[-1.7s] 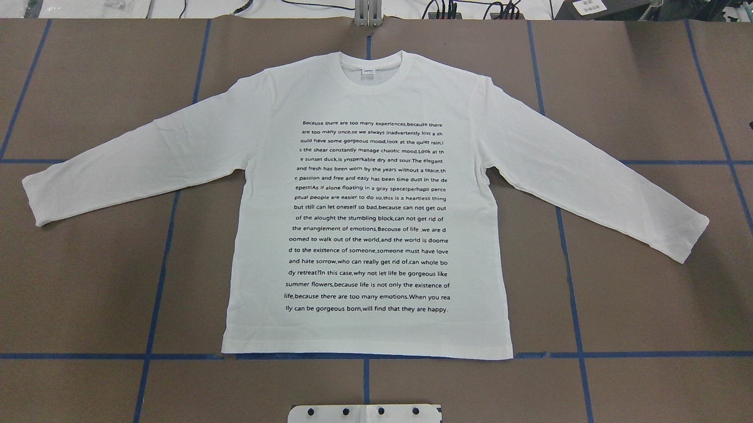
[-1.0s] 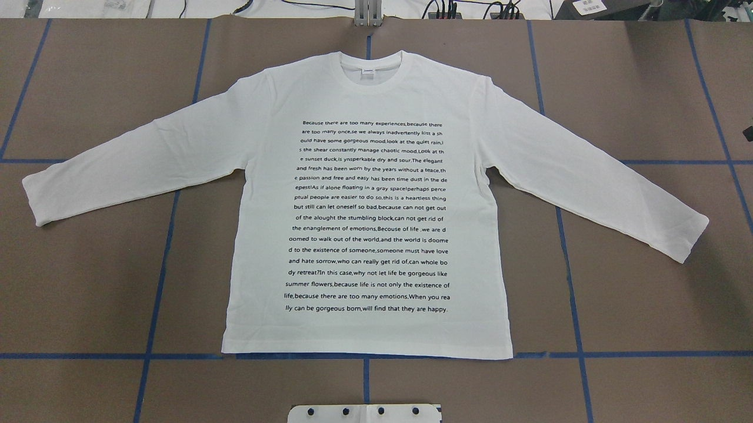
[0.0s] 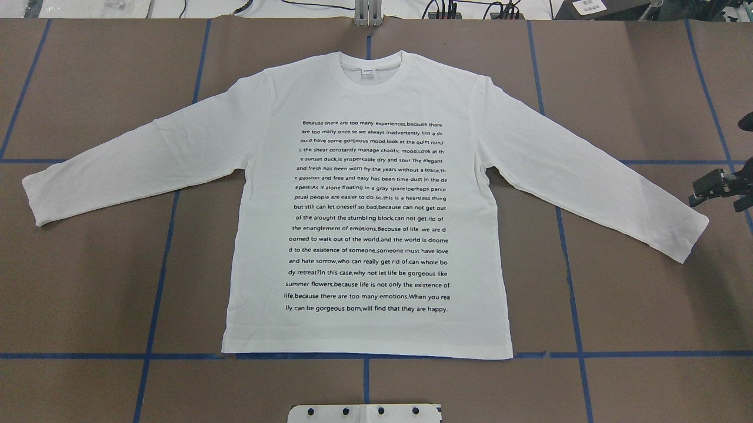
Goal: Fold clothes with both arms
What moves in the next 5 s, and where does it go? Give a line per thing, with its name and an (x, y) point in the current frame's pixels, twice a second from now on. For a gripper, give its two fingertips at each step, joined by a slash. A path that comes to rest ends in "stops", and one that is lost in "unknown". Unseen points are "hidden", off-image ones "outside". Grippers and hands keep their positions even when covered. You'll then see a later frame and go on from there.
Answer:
white long-sleeve printed shirt: (367, 203) (367, 203) (367, 203) (367, 203) (367, 203) (361, 204) (354, 204) (346, 204) stops
robot's right gripper: (691, 203)/(733, 208) (692, 211)/(729, 219) (681, 212)/(714, 223) (687, 219)/(706, 225) (693, 218)/(694, 218) (654, 182)/(655, 183) (552, 124)/(552, 124) (411, 68)/(412, 69) (316, 77)/(317, 77) (280, 97)/(281, 98) (268, 106)/(269, 106)

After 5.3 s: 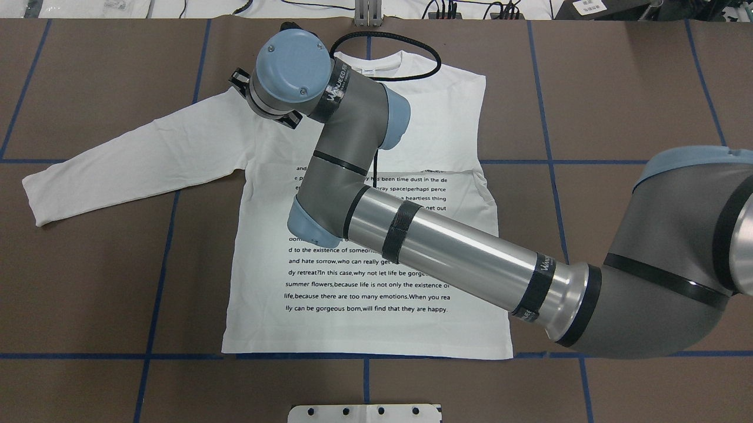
robot's left gripper: outside outside outside outside/(2, 142) outside/(30, 163) (19, 176)/(50, 180) (25, 183)/(50, 186) (18, 183)/(44, 186) (30, 184)/(35, 185) (50, 166)/(51, 166) (111, 124)/(111, 124)
robot's right gripper: (260, 107)/(261, 108) (248, 99)/(261, 108) (222, 75)/(259, 103) (284, 74)/(325, 107) (387, 92)/(425, 126) (455, 93)/(492, 126) (461, 95)/(499, 126) (461, 94)/(498, 126) (462, 94)/(499, 126) (469, 91)/(507, 124) (512, 86)/(548, 118)

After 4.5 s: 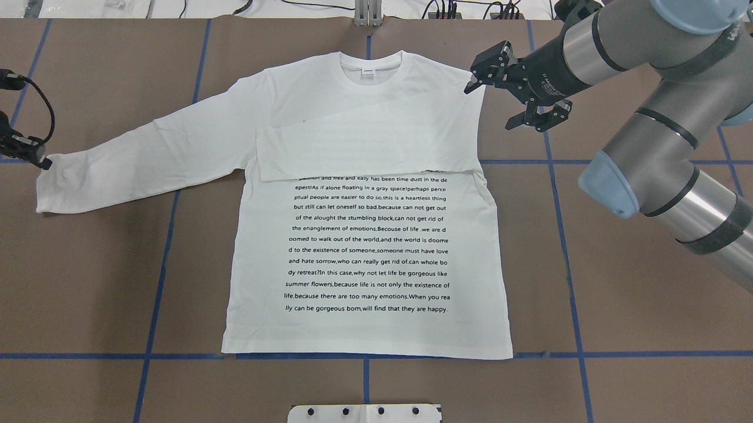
white long-sleeve printed shirt: (341, 207) (351, 208) (361, 209) (369, 210) stops
robot's left gripper: (50, 166)/(51, 166) (111, 124)/(111, 124) (270, 110)/(271, 110) (423, 113)/(424, 112) (461, 153)/(462, 153) (481, 157)/(482, 157) (484, 157)/(489, 155) (471, 152)/(497, 143) (391, 152)/(417, 142) (297, 158)/(322, 152) (242, 177)/(270, 168)
robot's right gripper: (469, 91)/(507, 124) (512, 86)/(548, 118) (552, 94)/(589, 123) (596, 96)/(631, 125) (605, 98)/(639, 127) (606, 100)/(640, 129) (607, 100)/(641, 130) (602, 101)/(636, 131) (535, 149)/(571, 178) (473, 255)/(512, 281) (471, 331)/(508, 360)

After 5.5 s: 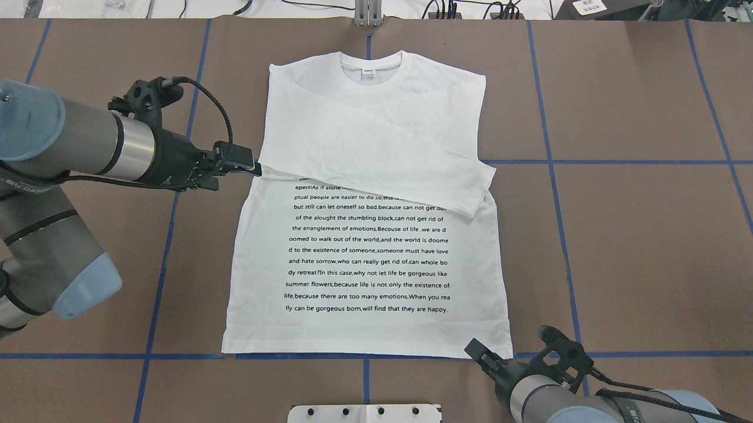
robot's left gripper: (220, 183)/(259, 171) (220, 185)/(259, 172) (220, 185)/(259, 172) (220, 185)/(259, 173) (220, 185)/(258, 173) (219, 185)/(258, 173) (220, 189)/(259, 173) (221, 190)/(259, 173) (220, 190)/(259, 173) (216, 212)/(254, 194) (227, 291)/(268, 275)
robot's right gripper: (475, 349)/(509, 379) (487, 348)/(520, 377) (490, 347)/(522, 375) (492, 348)/(522, 374) (493, 348)/(520, 371) (495, 349)/(518, 369) (497, 350)/(515, 365) (506, 355)/(506, 355) (507, 344)/(507, 344) stops

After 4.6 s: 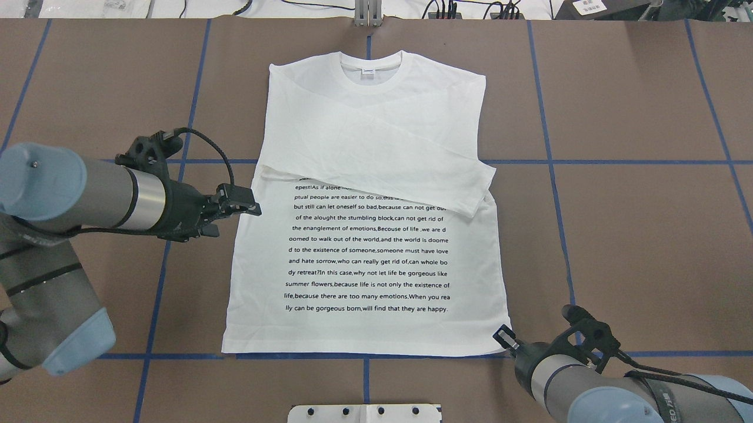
white long-sleeve printed shirt: (369, 211) (369, 211) (369, 211) (369, 211) (369, 211) (370, 213) (373, 226) (375, 224) (375, 192) (373, 160) (374, 154)
robot's left gripper: (220, 231)/(259, 212) (223, 311)/(264, 296) (216, 347)/(252, 335) (217, 351)/(247, 341) (224, 348)/(225, 348) (232, 351)/(233, 351) (235, 377)/(235, 377) (243, 317)/(243, 317) (251, 180)/(251, 180) (249, 102)/(249, 102) (256, 80)/(257, 80)
robot's right gripper: (508, 342)/(508, 342) (509, 345)/(509, 345) (509, 346)/(509, 346) (509, 347)/(509, 347) (510, 348)/(510, 348) (508, 357)/(508, 357) (521, 393)/(521, 393) (521, 329)/(521, 329) (494, 207)/(494, 207) (503, 121)/(503, 121) (501, 101)/(501, 101)

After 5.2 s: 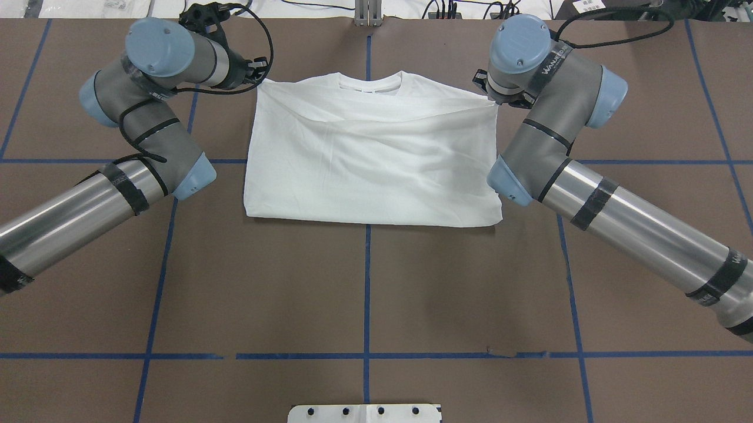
white long-sleeve printed shirt: (373, 153) (373, 153) (373, 153) (373, 153) (373, 153) (373, 153) (381, 165) (410, 209) (431, 253) (439, 273) (439, 273)
robot's left gripper: (258, 80)/(258, 80) (254, 81)/(264, 78) (244, 80)/(265, 74) (242, 81)/(263, 75) (243, 80)/(264, 75) (244, 80)/(264, 74) (245, 80)/(265, 74) (265, 85)/(285, 78) (303, 171)/(324, 159) (287, 233)/(317, 215) (283, 250)/(314, 232)
robot's right gripper: (500, 101)/(500, 101) (497, 99)/(498, 100) (475, 91)/(504, 107) (478, 158)/(511, 184) (488, 182)/(516, 210) (484, 196)/(502, 215) (494, 226)/(495, 227) (500, 307)/(501, 308) (508, 412)/(517, 418) (480, 324)/(520, 359) (468, 257)/(505, 294)

